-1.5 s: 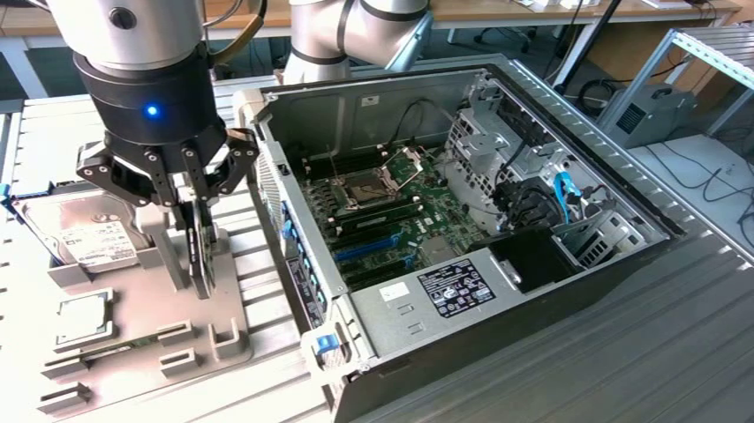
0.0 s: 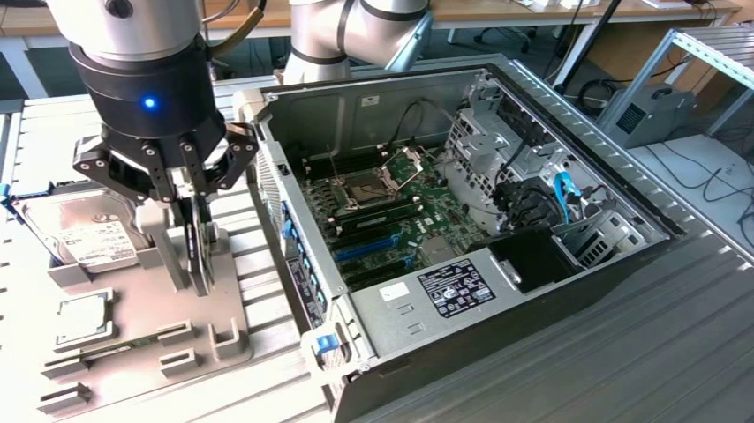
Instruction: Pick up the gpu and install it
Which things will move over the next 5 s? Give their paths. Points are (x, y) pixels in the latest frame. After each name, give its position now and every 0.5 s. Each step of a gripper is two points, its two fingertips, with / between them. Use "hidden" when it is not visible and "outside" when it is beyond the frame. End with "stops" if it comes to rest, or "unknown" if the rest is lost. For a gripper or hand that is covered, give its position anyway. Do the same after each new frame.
black graphics card: (193, 235) (193, 234) (192, 232) (192, 231) (191, 226) (189, 219) (187, 208) (185, 203) (184, 200) stops
gripper: (205, 217)/(186, 220) (204, 216)/(186, 219) (204, 214)/(186, 217) (203, 212)/(185, 215) (203, 210)/(184, 213) (200, 201)/(181, 204) (196, 190)/(177, 193) (196, 187)/(176, 190) (195, 185)/(175, 188) stops

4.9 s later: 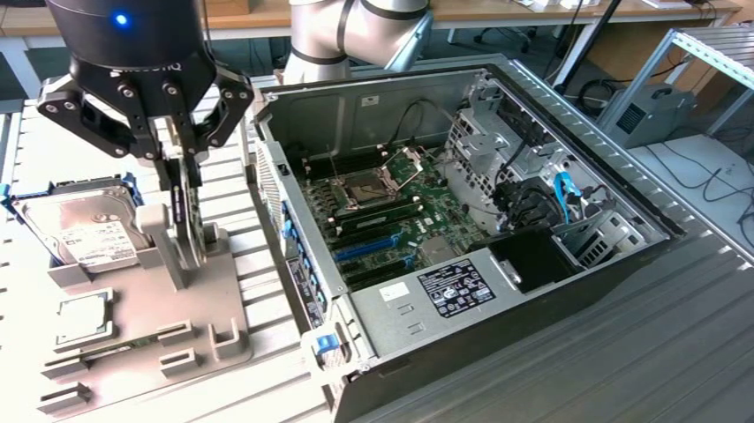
black graphics card: (183, 197) (183, 196) (182, 194) (182, 192) (181, 191) (181, 189) (180, 187) (179, 185) (178, 182) stops
gripper: (194, 182)/(174, 185) (194, 180)/(173, 183) (193, 178)/(173, 181) (193, 176)/(172, 179) (192, 174)/(171, 177) (191, 173)/(171, 176) (191, 170)/(170, 173) (190, 168)/(169, 171) (189, 166)/(168, 169) stops

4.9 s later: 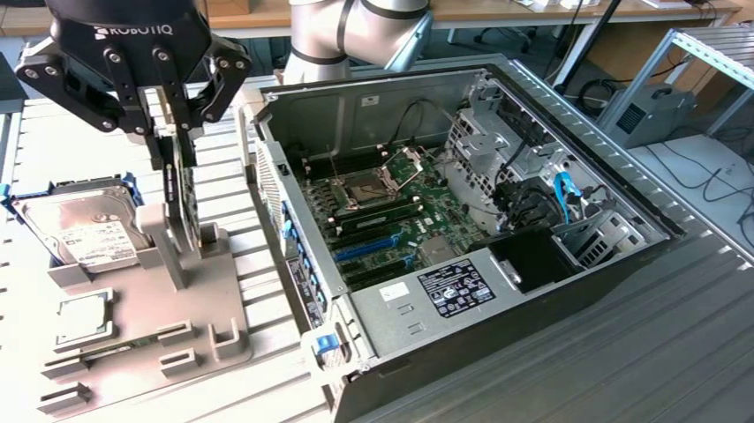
black graphics card: (177, 177) (176, 174) (176, 172) (175, 169) (174, 166) (173, 163) (173, 160) (172, 158) (171, 154) (170, 151) (169, 147)
gripper: (188, 161)/(167, 164) (187, 159)/(166, 162) (187, 156)/(165, 159) (186, 154)/(164, 157) (185, 151)/(163, 154) (184, 149)/(162, 151) (184, 146)/(161, 149) (183, 143)/(160, 146) (182, 141)/(159, 143) (181, 138)/(158, 140) (180, 135)/(157, 137)

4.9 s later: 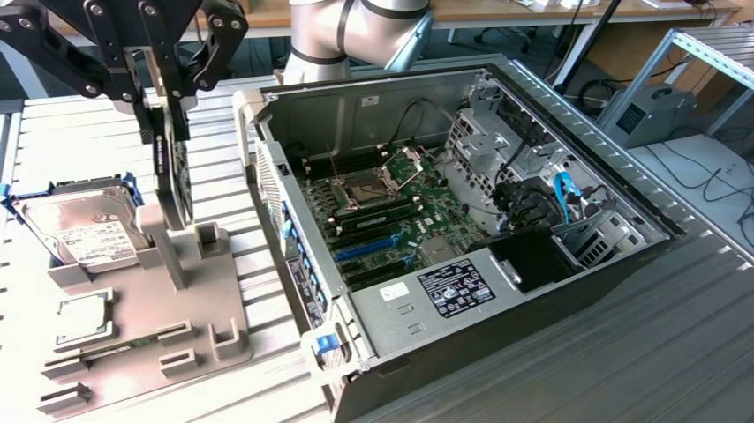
black graphics card: (170, 148) (169, 145) (168, 142) (167, 139) (166, 136) (164, 133) (163, 129) (163, 126) (161, 123) (160, 119) (158, 115)
gripper: (180, 135)/(157, 138) (180, 132)/(156, 135) (179, 129)/(155, 132) (178, 126)/(154, 128) (177, 123)/(153, 125) (175, 119)/(151, 121) (174, 115)/(150, 117) (174, 112)/(149, 114) (173, 109)/(148, 111) (172, 105)/(147, 107) (170, 101)/(145, 103)

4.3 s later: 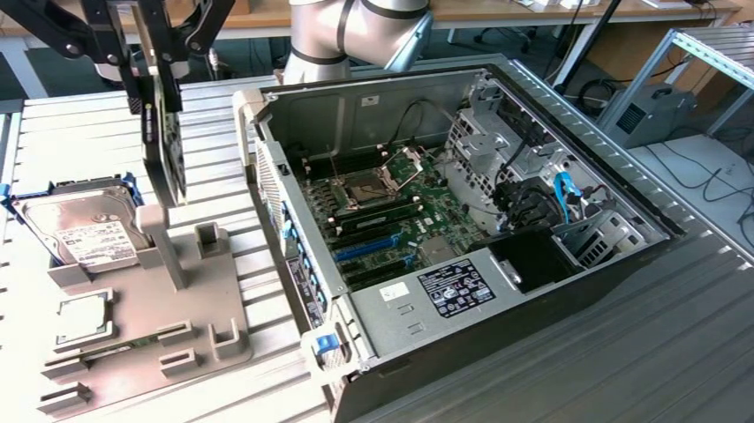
black graphics card: (160, 121) (159, 117) (158, 113) (156, 109) (156, 106) (161, 107) (167, 108) (172, 109) (180, 109) (204, 110) (227, 110)
gripper: (172, 107)/(147, 109) (171, 103)/(146, 105) (169, 98)/(144, 100) (168, 94)/(142, 96) (167, 91)/(142, 93) (168, 92)/(142, 94) (175, 93)/(149, 95) (182, 94)/(157, 96) (188, 95)/(163, 97) (195, 95)/(170, 97) (221, 96)/(197, 98)

